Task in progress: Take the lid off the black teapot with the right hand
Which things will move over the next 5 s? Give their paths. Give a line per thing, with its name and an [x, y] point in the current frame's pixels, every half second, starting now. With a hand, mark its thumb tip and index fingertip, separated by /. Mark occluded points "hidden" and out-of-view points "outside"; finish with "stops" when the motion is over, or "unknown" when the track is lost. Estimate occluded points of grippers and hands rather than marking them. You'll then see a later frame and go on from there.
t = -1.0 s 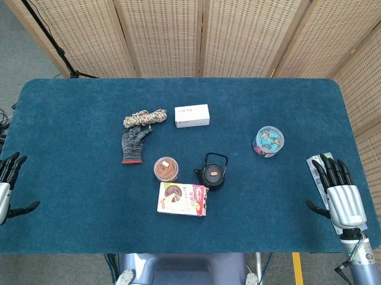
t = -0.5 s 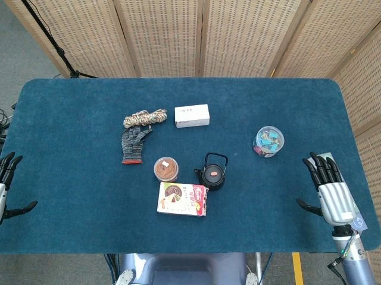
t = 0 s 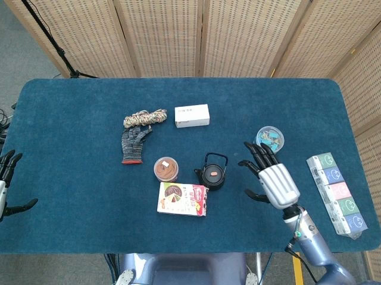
black teapot lid with brown knob: [213, 174] [213, 174] hidden [213, 174] [213, 174] [213, 174] [214, 174] [216, 169] [245, 163] [254, 173] [251, 177]
right robot hand: [245, 191]/[238, 164] [205, 180]/[206, 161] [203, 177]/[204, 164] [206, 176]/[208, 167] [208, 176]/[209, 168] [210, 175]/[210, 169] [211, 176]/[211, 169] [214, 172]/[213, 163] [244, 166]/[242, 157] [253, 176]/[251, 162] [251, 180]/[249, 147]

